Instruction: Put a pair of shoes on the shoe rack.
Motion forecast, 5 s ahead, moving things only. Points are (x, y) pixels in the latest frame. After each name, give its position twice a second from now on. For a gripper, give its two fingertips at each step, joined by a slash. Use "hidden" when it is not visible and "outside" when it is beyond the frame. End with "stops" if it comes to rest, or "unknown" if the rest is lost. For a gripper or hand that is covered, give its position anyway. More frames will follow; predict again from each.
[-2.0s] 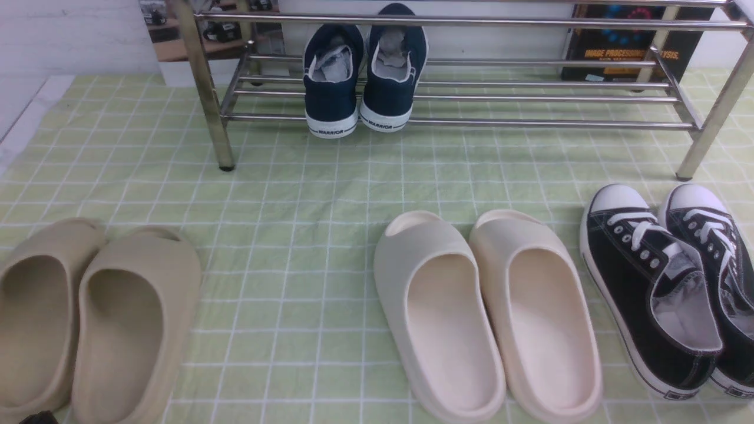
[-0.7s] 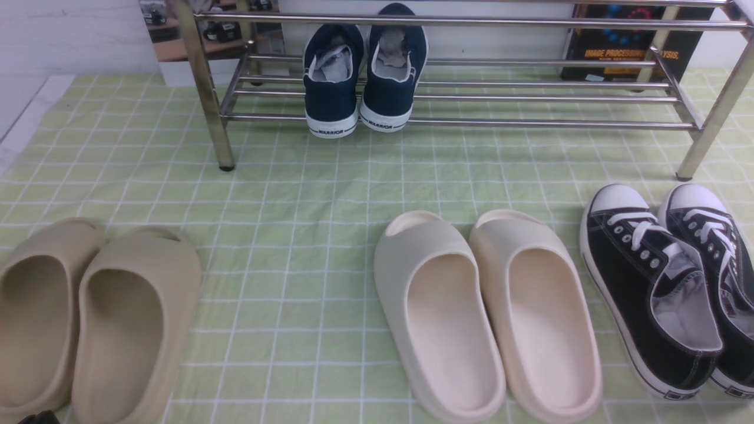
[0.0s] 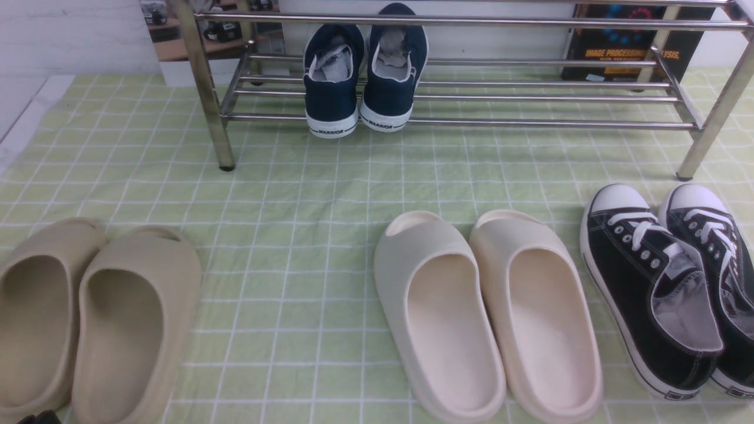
black canvas sneaker: (650, 292) (650, 292) (658, 286) (666, 280) (668, 224) (617, 151) (583, 115) (562, 103) (549, 96) stops
robot's right gripper: outside outside (669, 337)/(704, 323) (651, 356)/(657, 353) (679, 255)/(682, 254) (607, 197)/(610, 197) (554, 141)/(556, 140) (540, 124)/(542, 123) (549, 114)/(578, 100) (611, 68)/(656, 52) (730, 313)/outside

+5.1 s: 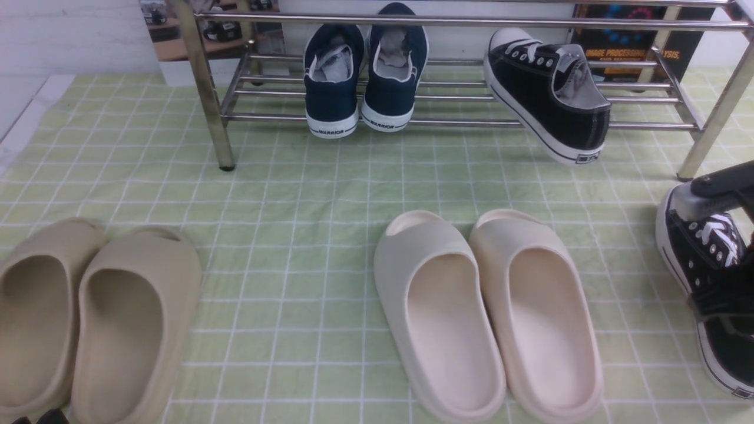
black canvas sneaker: (721, 290) (721, 290) (733, 232) (681, 165) (641, 120) (625, 107) (620, 92) (606, 95) stops
robot's right gripper: (725, 323)/outside (718, 347)/(741, 342) (740, 278)/(743, 278) (675, 188)/(677, 187) (619, 144)/(620, 143) (626, 125)/(628, 124) (607, 116)/(608, 115) (594, 117)/(607, 109) (637, 81)/(676, 66) outside outside

